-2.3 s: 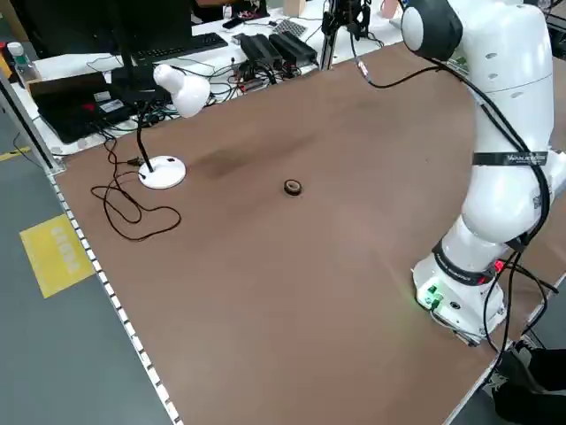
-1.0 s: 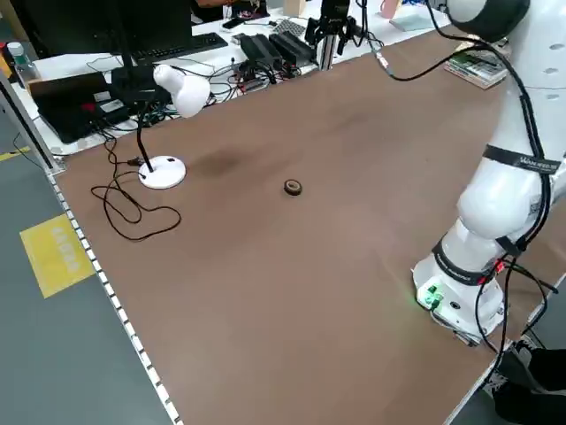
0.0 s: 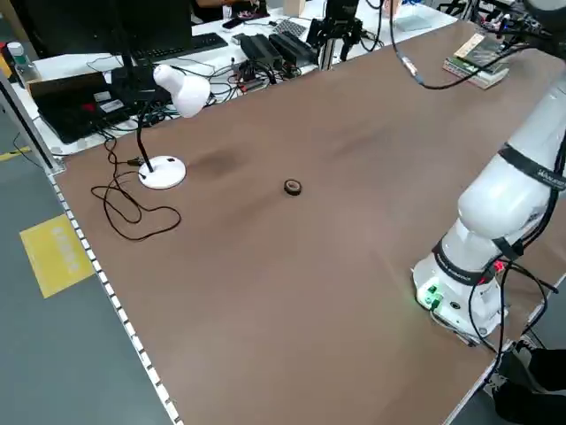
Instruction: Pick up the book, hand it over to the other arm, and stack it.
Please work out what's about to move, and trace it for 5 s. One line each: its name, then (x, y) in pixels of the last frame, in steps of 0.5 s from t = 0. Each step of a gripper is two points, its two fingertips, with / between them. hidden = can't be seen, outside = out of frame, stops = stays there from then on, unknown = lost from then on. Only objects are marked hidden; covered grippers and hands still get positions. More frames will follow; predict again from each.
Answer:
left gripper: (315, 55)/(343, 60) (324, 45)/(353, 47) (333, 36)/(363, 34) (335, 35)/(365, 33) (334, 37)/(364, 35) (334, 37)/(364, 35) (333, 37)/(364, 35) (333, 36)/(364, 35) (332, 36)/(364, 34) stops
right gripper: (499, 52)/(499, 47) (496, 54)/(496, 49) (493, 55)/(493, 50) (493, 57)/(493, 52) (493, 58)/(493, 53) (494, 59)/(493, 45) (495, 60)/(495, 37) (498, 58)/(500, 34) (500, 49)/(501, 25) (501, 39)/(501, 15) outside

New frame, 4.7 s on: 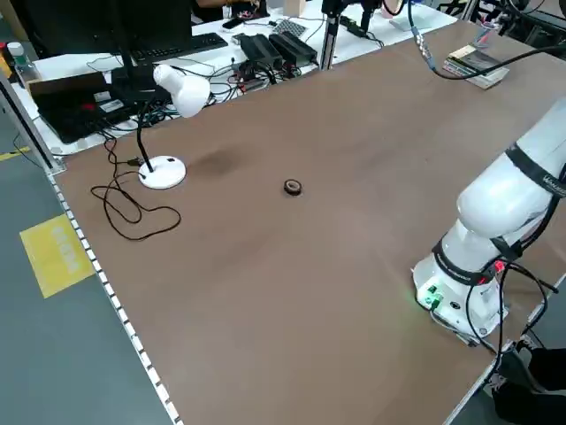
left gripper: (332, 35)/(363, 33) (331, 30)/(363, 28) (330, 26)/(362, 23) (329, 22)/(361, 19) (329, 21)/(361, 17) (329, 21)/(361, 16) (329, 19)/(361, 15) stops

